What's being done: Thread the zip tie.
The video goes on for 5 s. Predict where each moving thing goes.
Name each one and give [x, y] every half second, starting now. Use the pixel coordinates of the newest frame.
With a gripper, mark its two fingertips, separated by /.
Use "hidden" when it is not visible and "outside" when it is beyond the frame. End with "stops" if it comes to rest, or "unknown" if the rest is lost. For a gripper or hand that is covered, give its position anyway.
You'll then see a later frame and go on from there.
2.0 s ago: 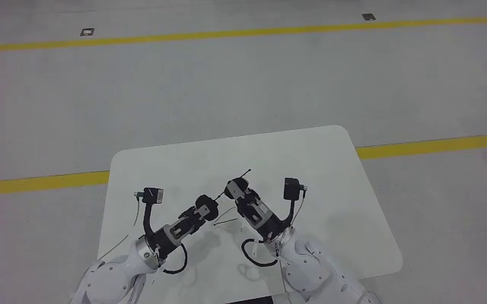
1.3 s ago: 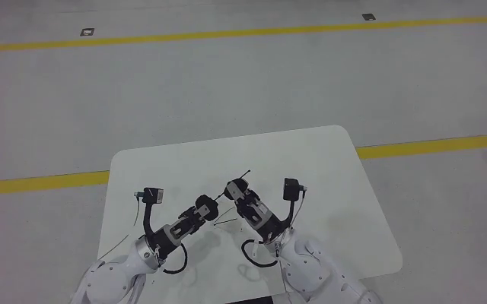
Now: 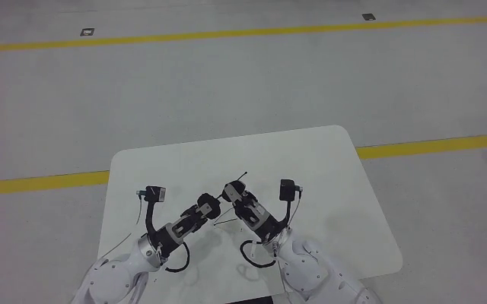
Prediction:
black zip tie: [231, 186] [231, 187] [230, 187] [230, 188] [231, 187] [225, 176] [222, 171] [220, 168] [222, 167] [221, 166] [218, 166]
black zip tie: [207, 207] [207, 206] [207, 206] [207, 206] [207, 204] [204, 198] [202, 194] stops
left gripper: [211, 204]/[214, 204] [211, 203]/[214, 204] [211, 203]/[214, 204] [211, 202]/[214, 204] [210, 202]/[213, 203] [208, 193]/[211, 195] stops
right gripper: [227, 185]/[231, 185] [226, 186]/[230, 185] [226, 187]/[230, 186] [225, 188]/[229, 186] [221, 191]/[234, 181] [238, 203]/[263, 180] [247, 199]/[274, 175] [233, 205]/[266, 168] [226, 200]/[260, 161] [218, 196]/[250, 159] [217, 189]/[242, 162]

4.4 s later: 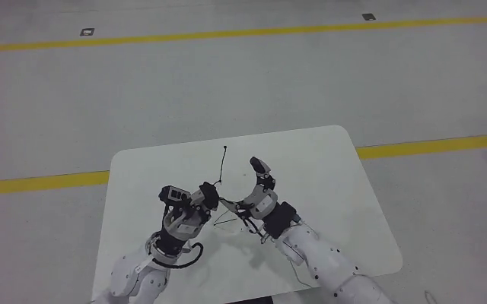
black zip tie: [222, 166] [218, 166] [218, 166] [218, 166] [217, 167] [217, 167] [218, 166] [220, 167] [222, 170] [222, 179] [221, 189]
right gripper: [218, 198]/[252, 158] [218, 189]/[244, 161] [215, 189]/[233, 168] [212, 188]/[221, 174] [213, 186]/[219, 178] [214, 184]/[218, 180] [214, 184]/[218, 180] [215, 184]/[218, 182] [215, 186]/[218, 183] [216, 187]/[218, 185] [216, 190]/[218, 187]

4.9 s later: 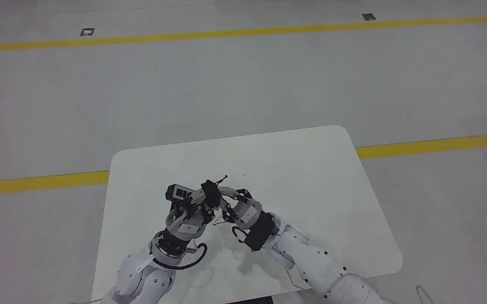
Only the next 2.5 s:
right gripper: [215, 189]/[218, 187] [217, 192]/[221, 186] [228, 198]/[250, 174] [245, 201]/[278, 167] [298, 185]/[324, 166] [306, 183]/[330, 166]

